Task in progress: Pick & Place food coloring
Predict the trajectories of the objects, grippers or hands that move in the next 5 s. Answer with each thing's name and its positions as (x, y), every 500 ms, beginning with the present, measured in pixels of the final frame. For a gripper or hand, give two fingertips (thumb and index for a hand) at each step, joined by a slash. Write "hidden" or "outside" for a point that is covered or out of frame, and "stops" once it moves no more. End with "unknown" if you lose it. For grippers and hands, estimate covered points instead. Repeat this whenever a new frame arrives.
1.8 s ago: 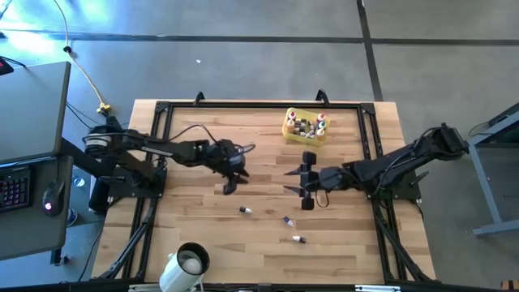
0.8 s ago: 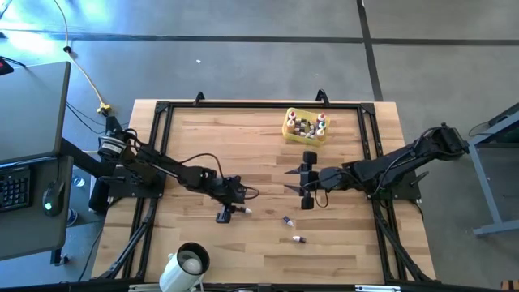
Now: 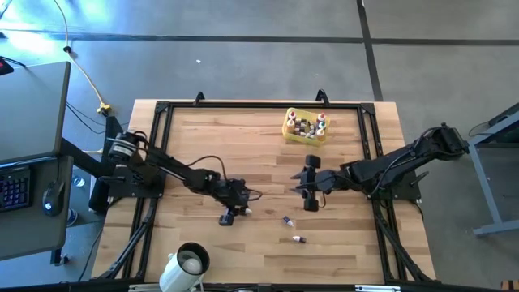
dark food coloring bottle with white cap: (246, 210) (246, 210) hidden hidden hidden hidden (302, 123) stops
robot's left gripper: (247, 209)/(245, 216) (249, 209)/(246, 215) (267, 188)/(266, 192) (297, 141)/(297, 146) (311, 124)/(311, 129) (309, 121)/(310, 128) (302, 119)/(303, 129) (253, 111)/(258, 122) (236, 137)/(242, 147) (263, 159)/(263, 170) (262, 159)/(262, 170)
robot's right gripper: (290, 190)/(291, 180) (292, 194)/(292, 184) (320, 210)/(320, 201) (345, 190)/(350, 182) (342, 173)/(347, 166) (334, 173)/(338, 166) (332, 171)/(336, 162) (322, 167)/(325, 159) (305, 178)/(306, 169) (288, 194)/(287, 185) (284, 211)/(282, 202)

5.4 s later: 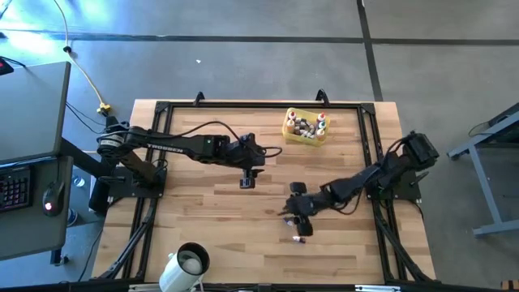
blue food coloring bottle with white cap: (288, 221) (288, 221) hidden hidden hidden hidden hidden hidden hidden (302, 131) (302, 131)
robot's right gripper: (285, 219)/(283, 210) (287, 221)/(287, 213) (288, 224)/(288, 216) (288, 220)/(288, 214) (286, 203)/(287, 199) (302, 135)/(304, 132) (301, 128)/(304, 122) (289, 151)/(292, 143) (290, 217)/(291, 208) (296, 243)/(296, 235) (300, 241)/(300, 233)

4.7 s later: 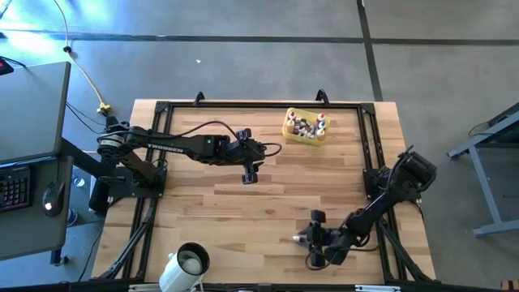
purple food coloring bottle with white cap: (299, 239) (299, 235) (296, 197) (302, 137) (298, 124) stops
robot's left gripper: (262, 150)/(263, 161) (262, 150)/(263, 161) (262, 149)/(263, 161) (262, 149)/(263, 160) (262, 149)/(263, 161) (238, 131)/(243, 141) (196, 123)/(203, 133) (194, 137)/(197, 147) (201, 148)/(203, 159) (207, 158)/(208, 168) (207, 158)/(208, 168)
robot's right gripper: (298, 243)/(298, 235) (299, 236)/(300, 229) (292, 209)/(293, 205) (309, 134)/(313, 130) (305, 121)/(309, 116) (301, 131)/(304, 123) (324, 140)/(328, 131) (334, 148)/(336, 140) (332, 153)/(334, 145) (326, 164)/(326, 156) (325, 164)/(326, 156)

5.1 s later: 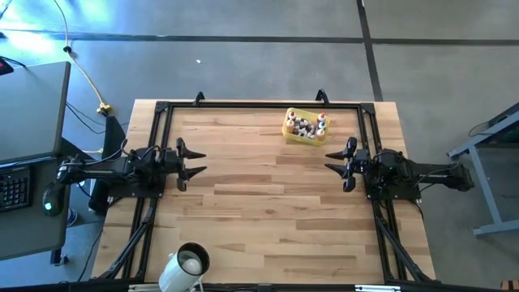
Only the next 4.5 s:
human hand: outside outside outside outside outside outside outside (9, 225)/(18, 211) (36, 203)/(45, 189) (39, 203)/(48, 188)

